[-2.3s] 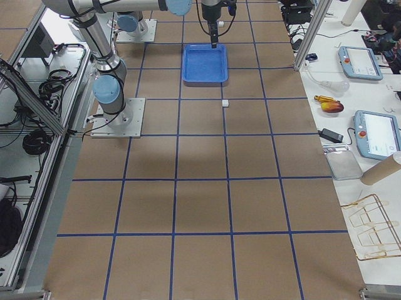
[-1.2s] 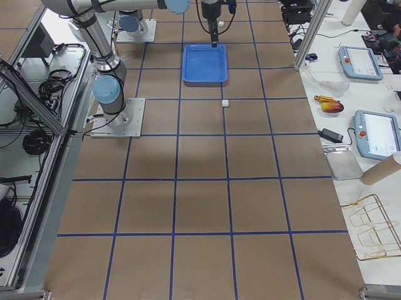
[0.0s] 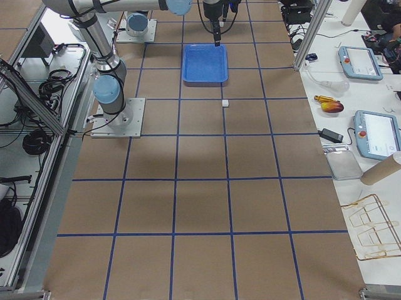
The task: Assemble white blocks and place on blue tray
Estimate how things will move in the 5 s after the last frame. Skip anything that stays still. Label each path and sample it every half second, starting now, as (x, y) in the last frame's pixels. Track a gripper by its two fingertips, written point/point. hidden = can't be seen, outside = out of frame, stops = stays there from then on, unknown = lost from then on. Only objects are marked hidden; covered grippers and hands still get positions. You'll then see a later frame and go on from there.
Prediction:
white block: (226, 103) (226, 103) (226, 103) (226, 103) (226, 103) (226, 103) (226, 103) (226, 103) (226, 103) (226, 103) (222, 88)
white block: (221, 24) hidden hidden hidden hidden hidden (209, 52) (208, 61) (208, 64) (207, 64) hidden
robot's left gripper: (225, 17)/(224, 24) (223, 23)/(222, 28) (222, 26)/(221, 29) (222, 25)/(221, 28) (223, 29)/(223, 31) (215, 44)/(215, 47) (206, 56)/(207, 59) (208, 63)/(208, 66) (207, 63)/(208, 69) (211, 54)/(213, 62) (214, 45)/(217, 50)
robot's right gripper: (215, 34)/(217, 46) (213, 36)/(223, 46) (211, 48)/(228, 54) (209, 58)/(228, 61) (210, 74)/(228, 75) (215, 94)/(232, 94) (218, 102)/(233, 101) (218, 103)/(233, 102) (219, 103)/(230, 103) (223, 102)/(229, 102) (223, 85)/(229, 85)

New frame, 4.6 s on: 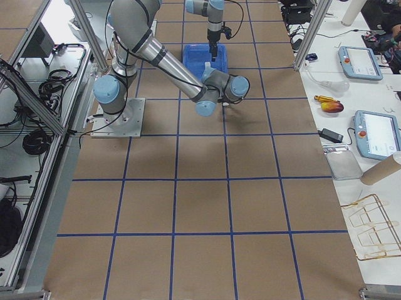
white block: (226, 103) (222, 87) (218, 70) hidden hidden hidden hidden hidden hidden hidden hidden
robot's left gripper: (212, 53)/(214, 60) (214, 45)/(216, 50) (210, 53)/(210, 54) (206, 60)/(206, 60) stops
robot's right gripper: (223, 101)/(229, 101) (223, 83)/(229, 83) (215, 68)/(221, 68) (208, 68)/(214, 68) (207, 69)/(212, 69) (208, 68)/(213, 69) (207, 68)/(213, 68) (207, 69)/(213, 69) (206, 70)/(212, 70) (206, 69)/(211, 69) (203, 68)/(213, 68)

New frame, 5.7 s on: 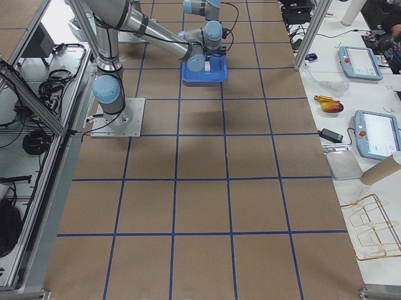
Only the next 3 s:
robot's left gripper: (208, 61)/(208, 62) (213, 55)/(213, 55) (221, 23)/(221, 23) outside outside outside outside
robot's right gripper: (205, 54)/(220, 56) (212, 39)/(229, 42) (204, 29)/(221, 34) (194, 32)/(210, 39) (197, 29)/(207, 40) (203, 36)/(209, 47) (211, 36)/(216, 48)

